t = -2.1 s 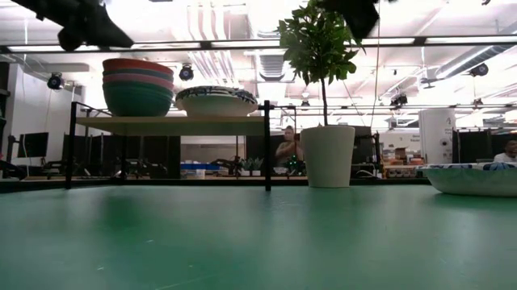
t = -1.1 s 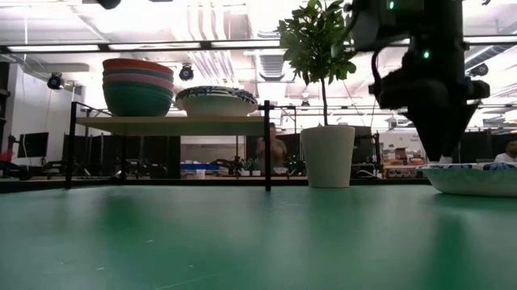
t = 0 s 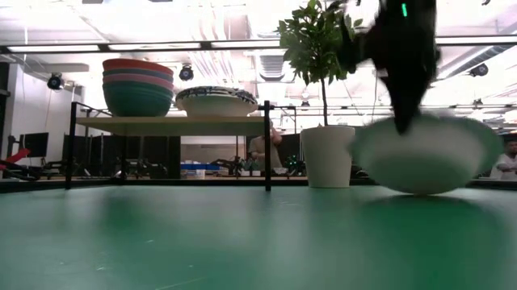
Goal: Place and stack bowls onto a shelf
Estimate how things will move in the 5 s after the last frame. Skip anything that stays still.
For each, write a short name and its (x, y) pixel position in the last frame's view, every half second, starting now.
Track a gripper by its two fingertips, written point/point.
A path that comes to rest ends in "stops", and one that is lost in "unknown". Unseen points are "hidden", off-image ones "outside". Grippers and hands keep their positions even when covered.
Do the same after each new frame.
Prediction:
white paper bowl with blue pattern: (426, 154) (293, 35) (239, 20) (227, 37) (222, 65) (217, 78) (217, 80) (216, 81) (216, 84) (216, 91) (217, 96)
robot's right gripper: (407, 136)/(407, 136) outside (242, 1)/(242, 1) (235, 22)/(235, 22) (229, 57)/(229, 57) (228, 64)/(230, 60) (230, 37)/(233, 36) (224, 54)/(224, 54) (219, 56)/(219, 56) (217, 60)/(217, 60) (249, 63)/(249, 63)

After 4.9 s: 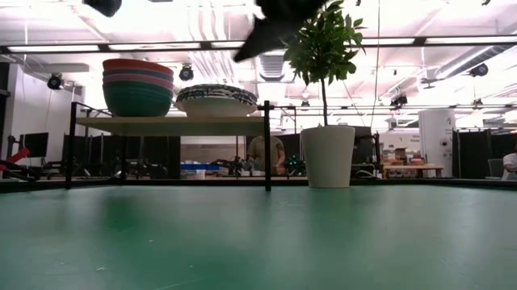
robot's left gripper: outside (91, 25)/(84, 20) (115, 33)/(111, 30) (101, 25)/(97, 22) (98, 28)/(92, 25) (126, 53)/(123, 51) stops
robot's right gripper: (235, 58)/(235, 58) (317, 70)/(317, 70) (373, 42)/(373, 42) (420, 13)/(420, 13) outside (424, 75)/(424, 75) (424, 82)/(424, 82) stops

